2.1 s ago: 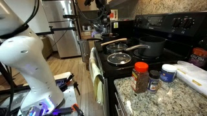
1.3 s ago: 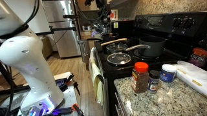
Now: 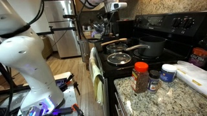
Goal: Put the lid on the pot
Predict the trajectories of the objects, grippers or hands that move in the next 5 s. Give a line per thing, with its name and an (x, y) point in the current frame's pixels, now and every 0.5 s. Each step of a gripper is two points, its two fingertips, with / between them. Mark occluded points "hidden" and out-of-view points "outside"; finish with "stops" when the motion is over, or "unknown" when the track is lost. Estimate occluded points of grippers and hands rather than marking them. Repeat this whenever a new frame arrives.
glass pot lid: (119, 58) (119, 58) (119, 58) (119, 58) (119, 58) (117, 54) (112, 39) (123, 24) (131, 25) (132, 26) (139, 28)
gripper: (118, 39)/(117, 38) (119, 50)/(118, 47) (121, 56)/(120, 52) (122, 57)/(121, 54) (121, 56)/(121, 55) (120, 53)/(119, 52) (114, 37)/(114, 37) (124, 21)/(123, 22) (133, 22)/(132, 22) (134, 23)/(133, 24) (144, 25)/(142, 25)

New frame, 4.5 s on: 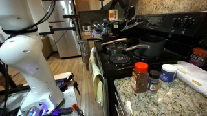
glass pot lid: (132, 26) (138, 28) (145, 30) (146, 31) (149, 30) (151, 30) (150, 33) (151, 33) (150, 34) (151, 34) (152, 34)
gripper: (134, 23)/(133, 24) (143, 24)/(142, 25) (147, 28)/(146, 28) (148, 29)/(147, 29) (151, 29)/(150, 29) (155, 28)/(154, 27) (152, 32)/(151, 32) (154, 32)/(153, 31) (153, 32)/(152, 32) (154, 32)/(153, 32) (155, 32)/(154, 32)

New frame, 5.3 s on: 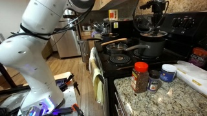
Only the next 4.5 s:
glass pot lid: (154, 34) (154, 37) stops
gripper: (157, 32)/(155, 32) (157, 36)/(156, 35) (157, 36)/(156, 35) (157, 37)/(155, 36) (158, 37)/(157, 36) (159, 37)/(155, 35) (158, 33)/(152, 31) (155, 27)/(149, 27) (154, 27)/(149, 26) (141, 26)/(137, 25)

